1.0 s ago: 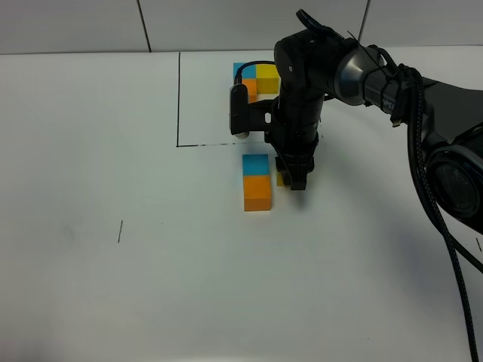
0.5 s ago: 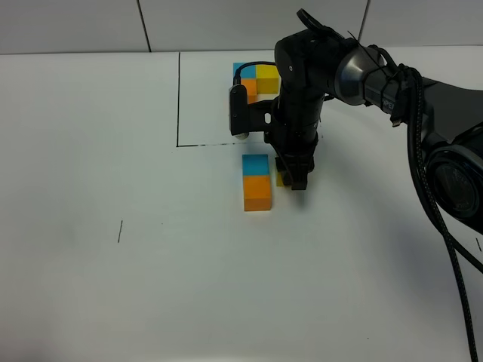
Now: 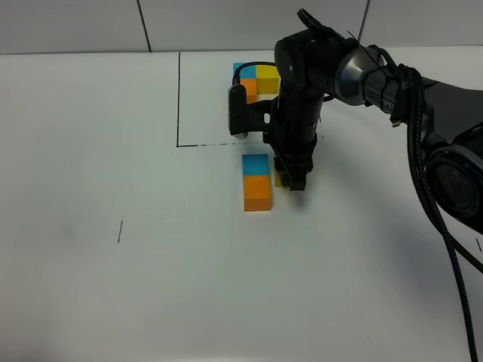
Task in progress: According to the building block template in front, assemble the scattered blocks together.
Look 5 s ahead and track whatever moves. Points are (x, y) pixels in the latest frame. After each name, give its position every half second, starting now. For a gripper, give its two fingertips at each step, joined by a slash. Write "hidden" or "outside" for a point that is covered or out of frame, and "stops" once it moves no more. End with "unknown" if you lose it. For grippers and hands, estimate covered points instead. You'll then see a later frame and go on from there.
black robot gripper: (297, 189)/(293, 164) (295, 189)/(291, 165) (292, 189)/(288, 165) (291, 189)/(288, 165) (291, 189)/(288, 165) (291, 189)/(287, 165) (291, 189)/(287, 165) (291, 190)/(287, 165) (297, 186)/(295, 162) (310, 173)/(314, 157) (355, 135)/(363, 126)

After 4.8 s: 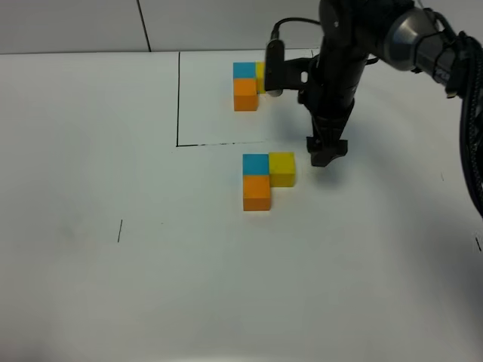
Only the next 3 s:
black robot gripper: (318, 165)/(326, 155) (410, 90)/(417, 83) (458, 91)/(464, 84) outside outside outside outside

